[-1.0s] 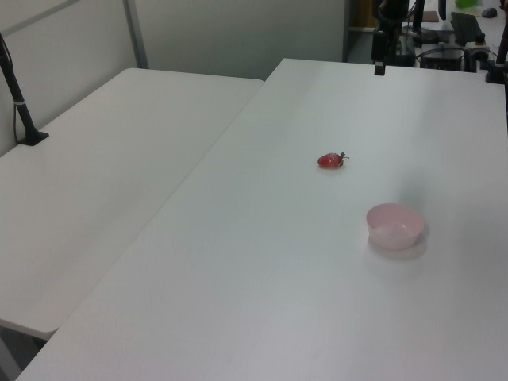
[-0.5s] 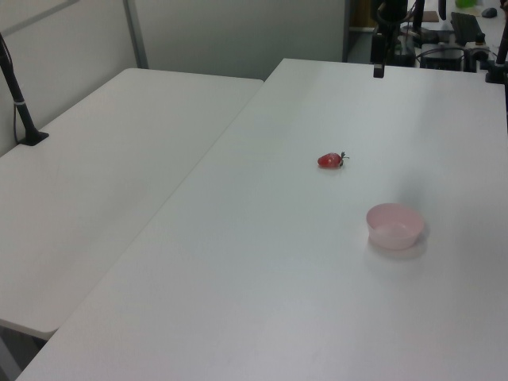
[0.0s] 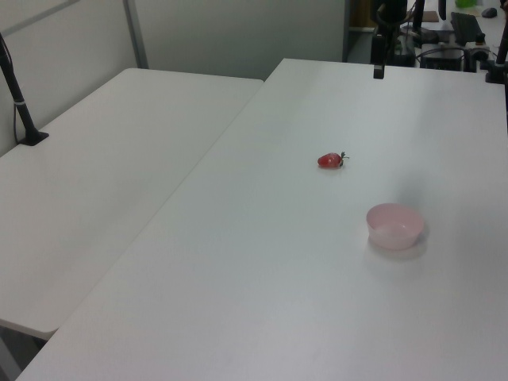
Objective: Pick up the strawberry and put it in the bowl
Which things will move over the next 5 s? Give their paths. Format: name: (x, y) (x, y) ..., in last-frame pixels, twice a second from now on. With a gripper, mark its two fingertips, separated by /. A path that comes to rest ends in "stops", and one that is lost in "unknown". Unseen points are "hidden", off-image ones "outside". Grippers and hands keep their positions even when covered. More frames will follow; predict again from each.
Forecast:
red strawberry: (331, 160) (331, 160) (331, 160) (331, 160) (330, 159) (328, 156) (336, 114) (359, 137) (379, 184) (390, 214) (392, 227)
gripper: (389, 61)/(380, 78) (388, 76)/(384, 94) (364, 113)/(360, 132) (345, 134)/(343, 153) (334, 150)/(333, 167) (332, 154)/(331, 163) (327, 119)/(325, 128) (363, 128)/(366, 137) (381, 184)/(387, 193) (389, 195)/(400, 212) (366, 127)/(363, 149)

